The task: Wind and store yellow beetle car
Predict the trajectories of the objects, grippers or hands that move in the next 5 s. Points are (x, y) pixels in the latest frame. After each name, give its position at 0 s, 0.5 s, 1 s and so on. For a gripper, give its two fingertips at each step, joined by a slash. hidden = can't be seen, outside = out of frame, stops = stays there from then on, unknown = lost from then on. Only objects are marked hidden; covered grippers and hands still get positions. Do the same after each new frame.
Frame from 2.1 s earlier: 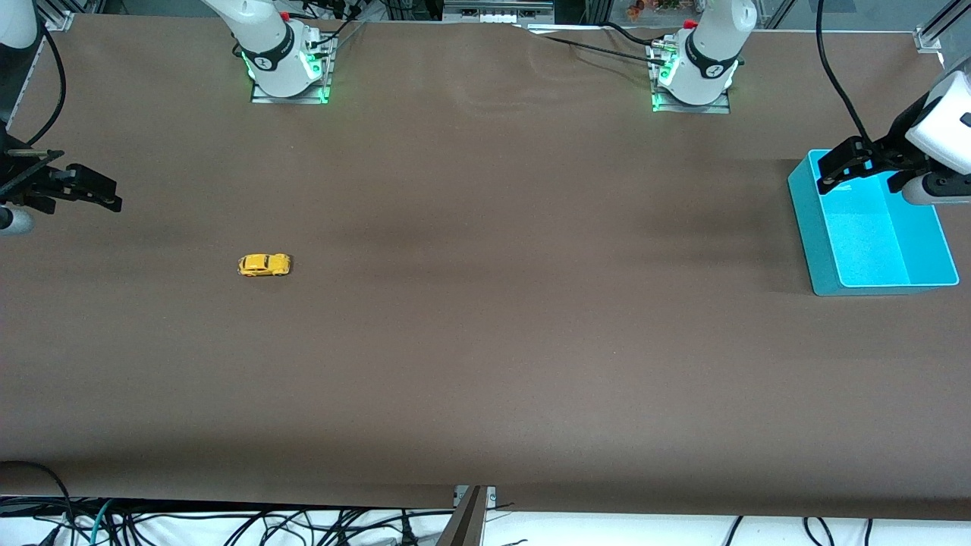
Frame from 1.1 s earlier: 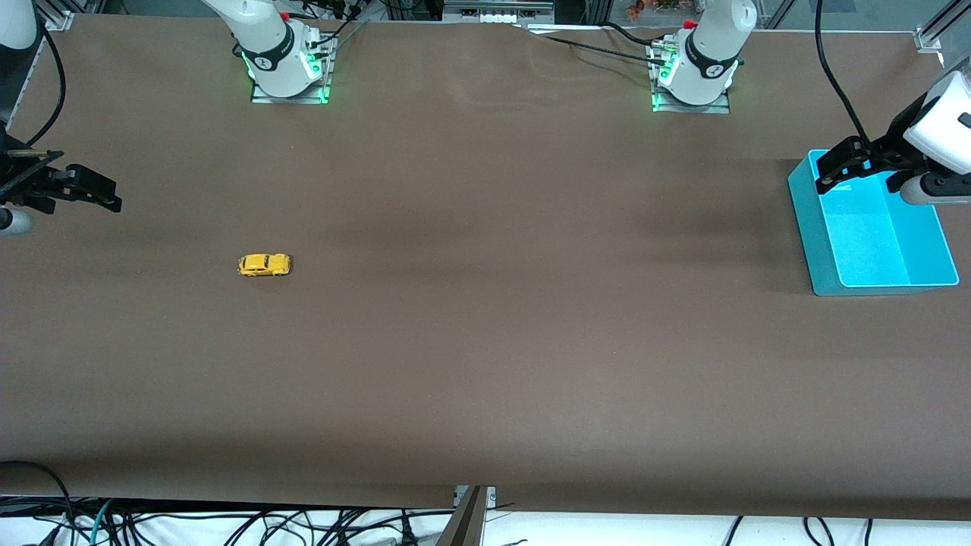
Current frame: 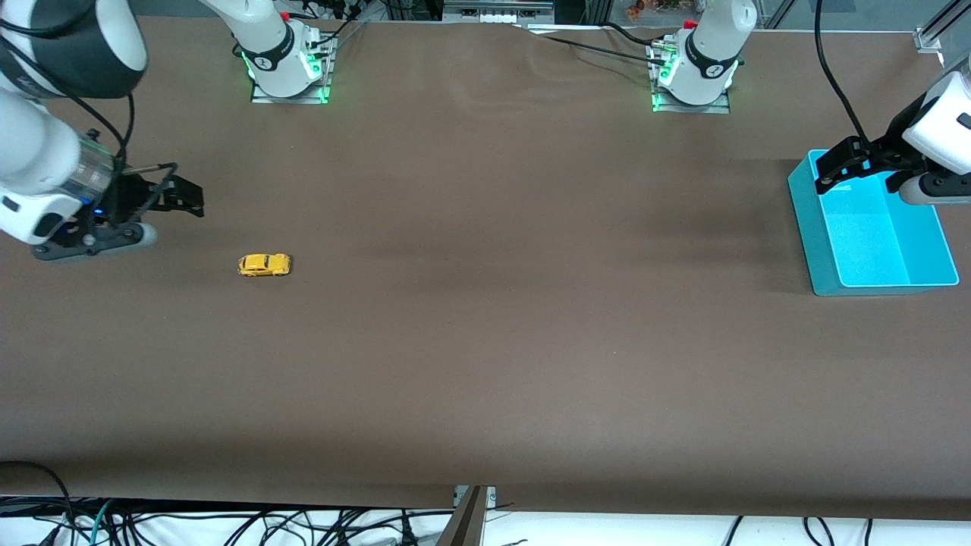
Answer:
yellow toy beetle car: (264, 264) (264, 264) (264, 264) (264, 264) (264, 264) (264, 264) (265, 266) (265, 270) (249, 271) (221, 272) (198, 273)
robot's right gripper: (143, 222)/(199, 211) (203, 237)/(243, 207) (211, 275)/(231, 234) (233, 289)/(242, 248) (243, 289)/(249, 250) (249, 287)/(255, 250) (252, 279)/(255, 258) (254, 276)/(256, 262) (246, 277)/(248, 262) (201, 279)/(203, 264) (184, 279)/(187, 265)

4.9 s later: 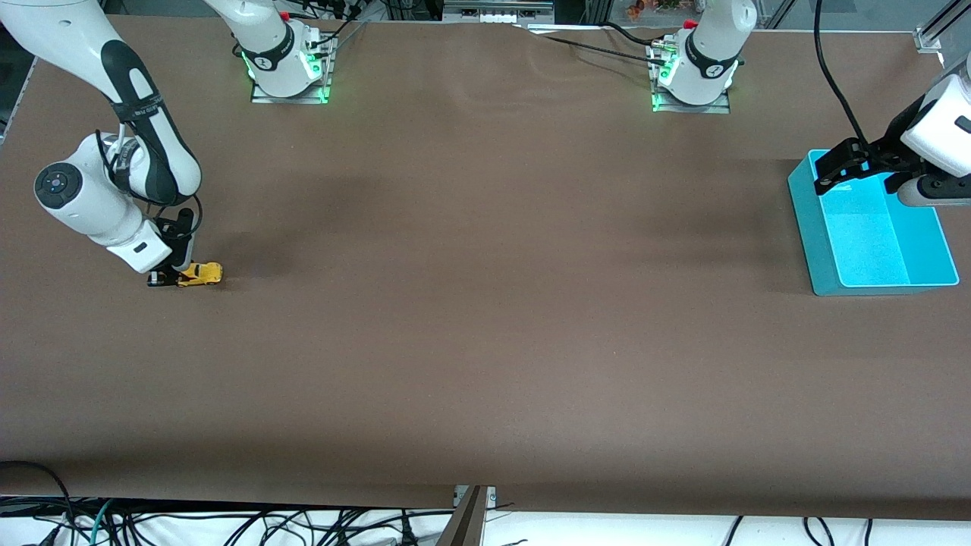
yellow toy beetle car: (197, 273) (208, 272) (311, 265) (510, 248) (627, 236) (737, 224) (772, 220) (772, 220) (772, 220) (772, 220) hidden
robot's left gripper: (820, 187)/(883, 186) (820, 187)/(883, 186) (820, 188)/(883, 186) (820, 188)/(883, 186) (820, 188)/(883, 186) (821, 188)/(885, 186) (817, 190)/(880, 189) (791, 217)/(848, 216) (753, 222)/(800, 223) (743, 218)/(783, 234) (746, 211)/(771, 241)
robot's right gripper: (184, 279)/(187, 265) (183, 284)/(187, 262) (170, 297)/(177, 259) (167, 298)/(174, 260) (144, 306)/(162, 267) (110, 308)/(144, 269) (113, 299)/(158, 267) (139, 277)/(188, 256) (140, 246)/(192, 231) (96, 247)/(156, 236) (24, 223)/(91, 218)

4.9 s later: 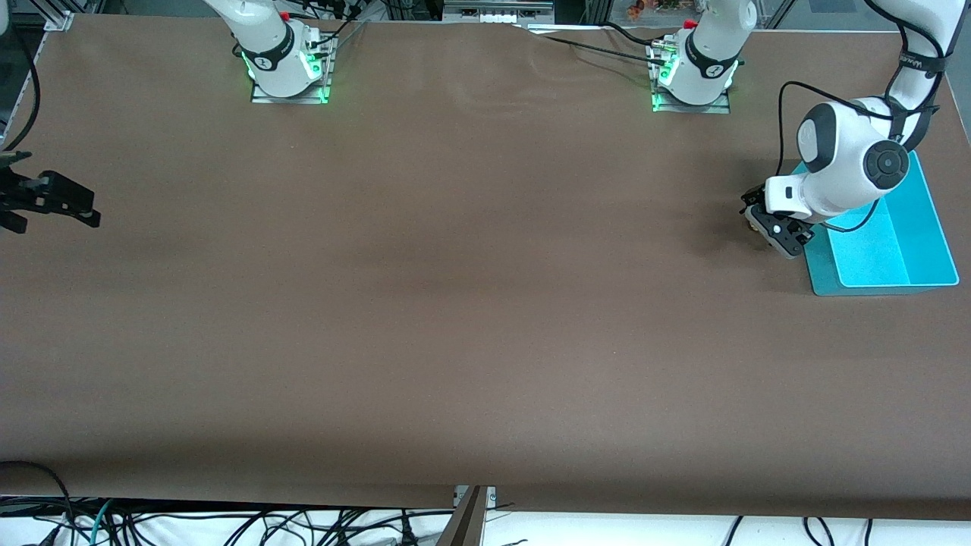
yellow toy beetle car: hidden (772, 220) (770, 217) (768, 214) (768, 211) (837, 200) (839, 193) (837, 187) stops
robot's left gripper: (744, 212)/(772, 240) (758, 205)/(776, 239) (759, 196)/(773, 227) (749, 219)/(757, 236) (763, 200)/(771, 220) (842, 194)/(846, 215) (840, 191)/(842, 211) (818, 178)/(822, 196) (838, 176)/(849, 211) (876, 226)/(906, 264) (852, 223)/(903, 246)
robot's right gripper: (29, 227)/(96, 222) (44, 208)/(108, 204) (65, 197)/(126, 195) stops

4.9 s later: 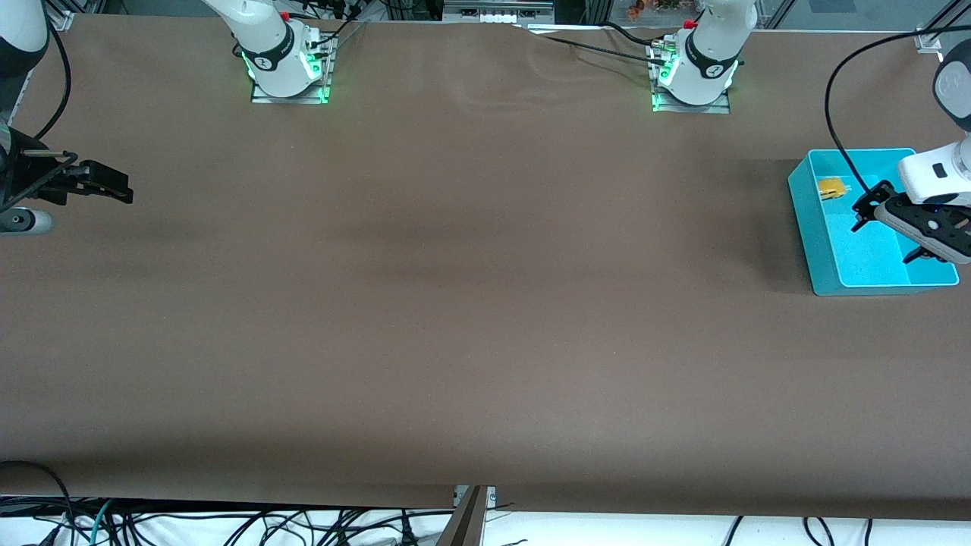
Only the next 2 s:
robot's left gripper: (857, 227)/(904, 255) (838, 200)/(900, 207) (810, 168)/(868, 167) stops

